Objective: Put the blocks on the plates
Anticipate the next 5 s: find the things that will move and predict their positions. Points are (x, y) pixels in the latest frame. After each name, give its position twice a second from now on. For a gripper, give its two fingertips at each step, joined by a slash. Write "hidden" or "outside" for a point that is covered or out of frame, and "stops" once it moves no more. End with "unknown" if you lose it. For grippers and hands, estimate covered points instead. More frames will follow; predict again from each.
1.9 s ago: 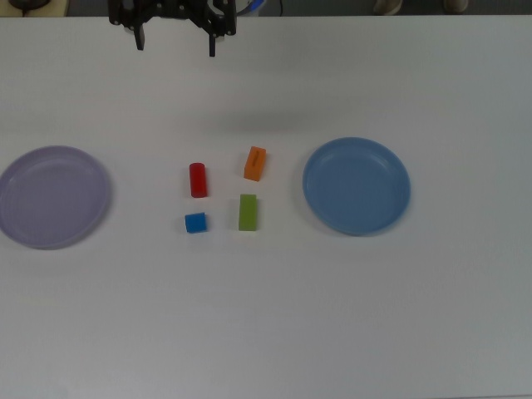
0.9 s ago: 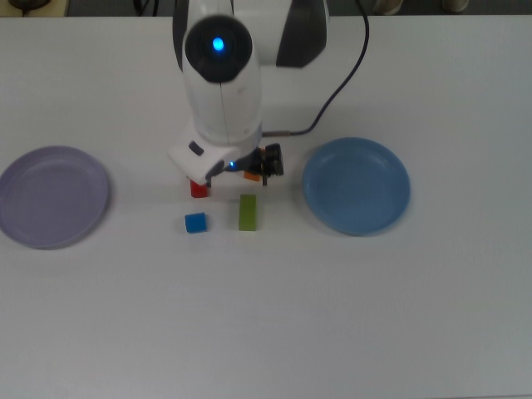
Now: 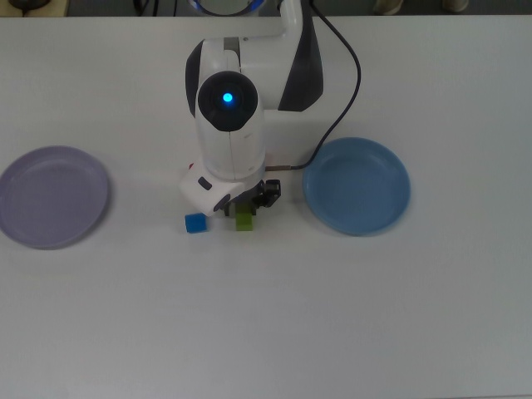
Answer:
green rectangular block: (244, 213) (246, 214) (322, 192) (350, 192) (372, 192) (380, 194) stops
gripper: (228, 212)/(254, 211) (238, 211)/(255, 211) (312, 190)/(329, 189) (359, 187)/(375, 183) (348, 189)/(380, 183) (300, 193)/(348, 190) (258, 181)/(306, 176) (225, 145)/(272, 142) (222, 140)/(267, 144) (226, 140)/(265, 146) (222, 149)/(269, 156)

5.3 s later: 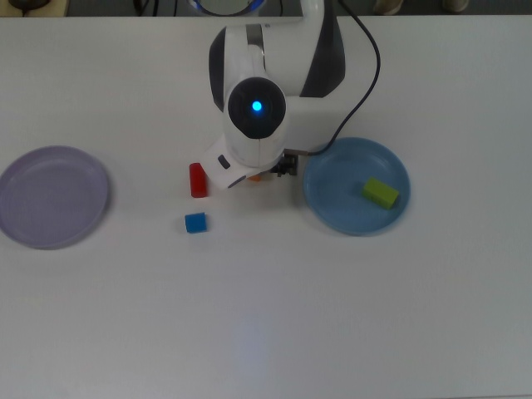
orange rectangular block: (255, 164) (257, 164) (258, 167) (282, 172) (333, 177) (338, 182) stops
small blue block: (195, 223) (195, 223) (195, 223) (195, 223) (195, 223) (195, 223) (195, 223) (195, 223) (192, 225) (190, 225) (121, 218)
gripper: (233, 166)/(278, 173) (243, 169)/(270, 173) (241, 172)/(257, 174) (276, 182)/(293, 183) (325, 184)/(342, 182) (324, 189)/(361, 184) (237, 200)/(288, 199) (174, 213)/(223, 211) (177, 232)/(208, 232) (181, 233)/(202, 233) (114, 223)/(135, 225)

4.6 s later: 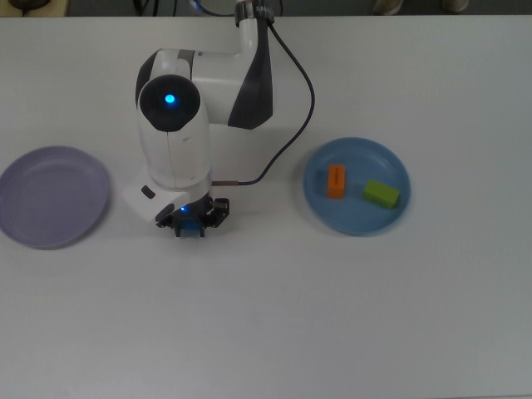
small blue block: (190, 225) (102, 215) (35, 210) (43, 217) stops
red cylindrical block: hidden hidden (198, 180) (198, 180) (198, 180) (198, 180) (198, 180) (198, 181) (191, 182) (124, 170) (86, 182)
gripper: (180, 233)/(201, 233) (79, 216)/(101, 219) (33, 220)/(55, 224) (25, 224)/(56, 229) (31, 203)/(84, 210) (131, 168)/(181, 166) (173, 172)/(214, 167) (188, 173)/(207, 171) (188, 176)/(205, 173) (118, 160)/(136, 158) (69, 176)/(86, 177)

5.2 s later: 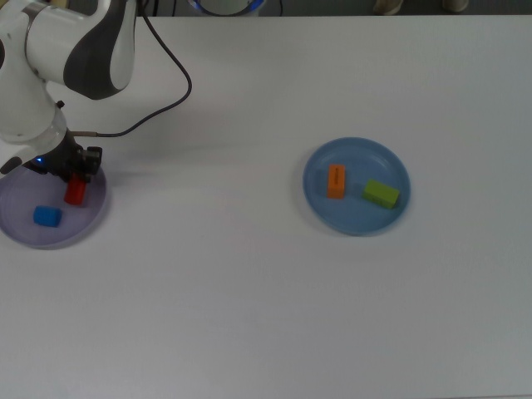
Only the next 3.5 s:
red cylindrical block: (76, 188) (89, 193) stops
gripper: (69, 178)/(87, 179) (55, 178)/(99, 178) (115, 158)/(170, 165) (162, 125)/(221, 135) (171, 52)/(234, 62) (171, 23)/(237, 33) outside/(246, 2) outside

